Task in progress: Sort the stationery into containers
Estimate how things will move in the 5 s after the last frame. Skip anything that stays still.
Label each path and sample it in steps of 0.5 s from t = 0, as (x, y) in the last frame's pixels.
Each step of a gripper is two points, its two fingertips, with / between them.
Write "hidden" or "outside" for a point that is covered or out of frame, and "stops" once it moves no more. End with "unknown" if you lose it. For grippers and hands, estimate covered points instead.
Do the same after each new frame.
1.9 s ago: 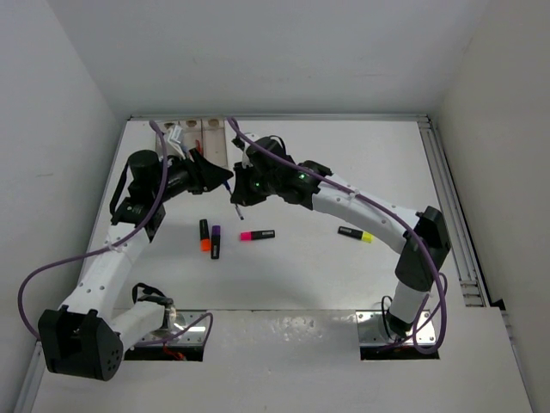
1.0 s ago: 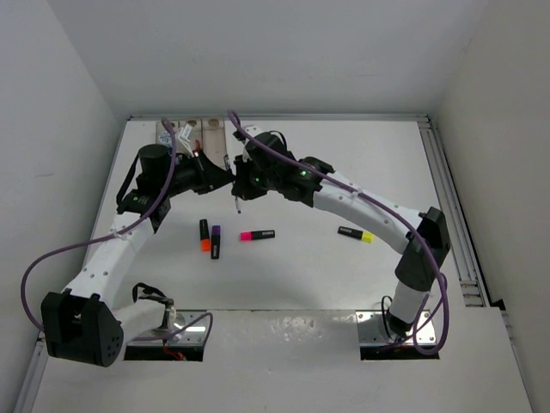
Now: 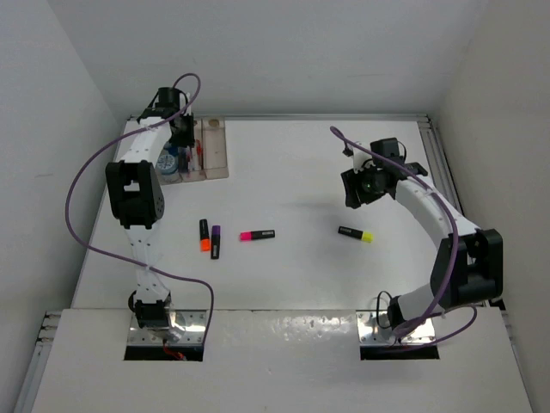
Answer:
robot's left gripper: (187, 146)/(193, 146) (194, 141)/(207, 141) (195, 131)/(208, 132) (226, 167)/(237, 171) (270, 205)/(278, 212) (282, 235)/(288, 243) (288, 246)/(289, 247) (253, 188)/(255, 188) (218, 142)/(221, 142) (216, 128)/(219, 128) (218, 134)/(221, 134)
robot's right gripper: (347, 203)/(360, 197) (351, 225)/(360, 218) (356, 241)/(363, 233) (350, 240)/(352, 235) (308, 240)/(307, 232) (306, 242)/(304, 234) (304, 242)/(302, 234) (323, 202)/(336, 175) (331, 212)/(350, 194) (329, 220)/(347, 205) (327, 222)/(344, 209)

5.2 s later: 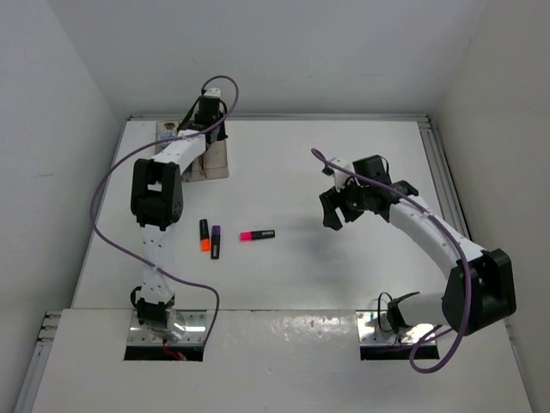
pink highlighter: (257, 235) (257, 235) (257, 235) (257, 235) (257, 235) (262, 218) (265, 195) (259, 189) (240, 158) (207, 129) (210, 141)
robot's left gripper: (216, 132)/(219, 132) (215, 135)/(225, 135) (204, 125)/(219, 124) (161, 119)/(184, 119) (164, 169)/(184, 169) (180, 183)/(196, 181) (229, 199)/(242, 198) (250, 190)/(261, 188) (238, 150)/(242, 149) (203, 124)/(208, 124) (203, 139)/(208, 138)
robot's right gripper: (324, 223)/(341, 209) (303, 211)/(318, 197) (282, 211)/(293, 197) (266, 243)/(272, 225) (265, 243)/(267, 228) (271, 235)/(272, 230) (262, 199)/(266, 196) (260, 197)/(264, 195) (258, 196)/(274, 188) (288, 202)/(303, 196) (288, 202)/(303, 196)

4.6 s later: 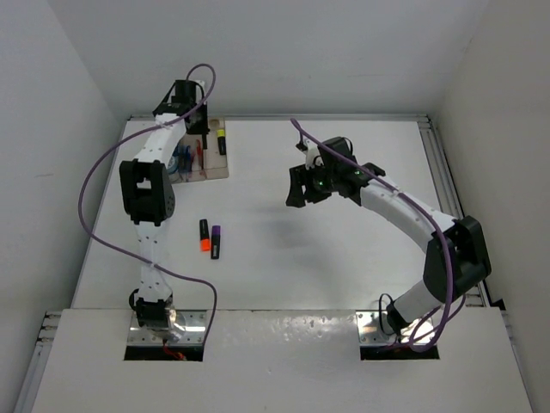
pink highlighter: (204, 134) (212, 143) (214, 149) stops
purple highlighter: (216, 242) (216, 242) (216, 242) (216, 242) (216, 242) (217, 239) (229, 237) (244, 229) (238, 200) (237, 199) (215, 157)
robot's left gripper: (203, 132)/(207, 132) (204, 136)/(209, 136) (195, 123)/(213, 122) (114, 148)/(142, 139) (112, 189)/(140, 177) (119, 201)/(145, 190) (125, 209)/(149, 198) (161, 200)/(178, 193) (221, 196)/(234, 194) (236, 187)/(239, 187) (198, 119)/(203, 119)
robot's right gripper: (288, 202)/(303, 196) (288, 203)/(303, 197) (286, 207)/(297, 201) (241, 244)/(256, 235) (221, 239)/(237, 235) (215, 244)/(232, 239) (225, 239)/(229, 238) (251, 232)/(256, 230) (240, 205)/(245, 202) (238, 203)/(244, 200) (292, 192)/(311, 187)

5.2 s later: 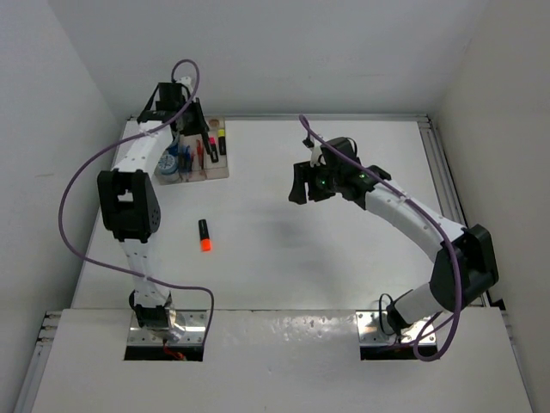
purple highlighter: (205, 139) (211, 147) (217, 156) (220, 163) (220, 163) (220, 163) (220, 163) (220, 163) hidden (220, 163) (220, 163)
orange highlighter: (205, 235) (205, 235) (205, 235) (205, 235) (205, 235) (205, 235) (205, 235) hidden hidden (225, 123) (207, 138)
robot's left gripper: (203, 129)/(208, 128) (211, 141)/(215, 140) (211, 146)/(224, 144) (196, 143)/(214, 147) (199, 196)/(196, 214) (212, 221)/(199, 234) (215, 226)/(201, 239) (213, 236)/(203, 244) (239, 193)/(236, 201) (221, 119)/(229, 121) (204, 132)/(212, 132)
robot's right gripper: (291, 197)/(308, 192) (288, 198)/(304, 194) (287, 199)/(304, 195) (292, 206)/(308, 202) (305, 217)/(321, 212) (316, 220)/(333, 217) (321, 220)/(337, 218) stops

